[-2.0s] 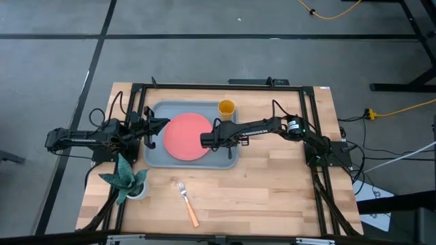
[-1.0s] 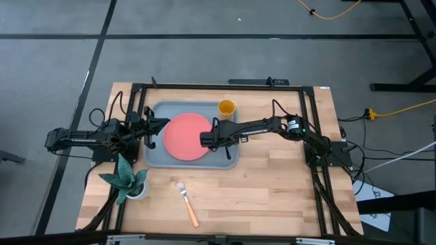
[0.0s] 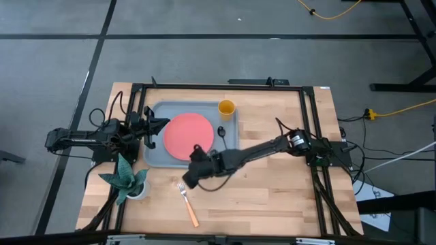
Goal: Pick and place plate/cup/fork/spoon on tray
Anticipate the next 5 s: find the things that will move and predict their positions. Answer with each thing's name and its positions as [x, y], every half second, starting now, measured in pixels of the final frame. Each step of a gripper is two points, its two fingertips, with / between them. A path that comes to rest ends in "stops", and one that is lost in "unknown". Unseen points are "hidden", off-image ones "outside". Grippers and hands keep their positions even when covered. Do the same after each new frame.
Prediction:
fork with orange handle: [189, 205] [189, 205] [189, 205] [189, 205] [189, 205] hidden [196, 203] [199, 203] [205, 203] [210, 202] [213, 202]
right gripper: [203, 162]/[197, 167] [186, 177]/[181, 183] [169, 192]/[165, 199] [170, 198]/[165, 205] [183, 199]/[176, 204] [191, 199]/[184, 204] [196, 200]/[190, 203] [200, 200]/[194, 204] [205, 200]/[198, 204] [210, 200]/[202, 204] [215, 201]/[205, 205]

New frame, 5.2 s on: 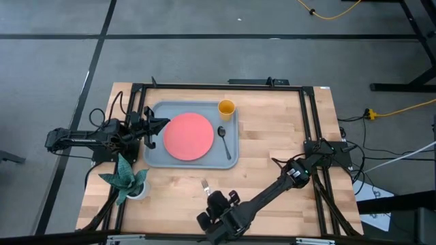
fork with orange handle: [213, 202] [213, 202] [213, 202] [212, 202] [211, 201] [213, 191] [215, 177] [218, 162] [221, 147] [223, 144] [225, 144]
right gripper: [217, 201]/[207, 206] [218, 199]/[208, 203] [217, 201]/[208, 205] [215, 202]/[209, 206] [213, 202]/[209, 204] [215, 192]/[211, 194] [217, 177]/[214, 179] [220, 163]/[217, 164] [223, 148]/[220, 149] [225, 145]/[222, 146] [227, 145]/[223, 146]

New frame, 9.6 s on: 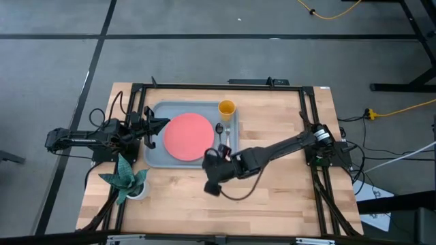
right gripper: [215, 157]/[211, 163] [211, 181]/[212, 189] [230, 174]/[232, 181] [251, 165]/[252, 170] [263, 160]/[263, 165] [266, 155]/[267, 161] [270, 154]/[271, 159] [272, 146]/[274, 152] stops

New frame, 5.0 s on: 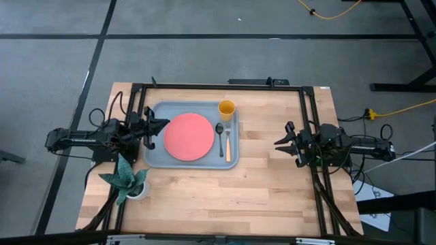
left gripper: [170, 120]/[170, 121] [172, 122]/[172, 123] [175, 127]/[175, 128] [175, 127]/[175, 129] [174, 135]/[174, 136] [174, 141]/[174, 142] stops

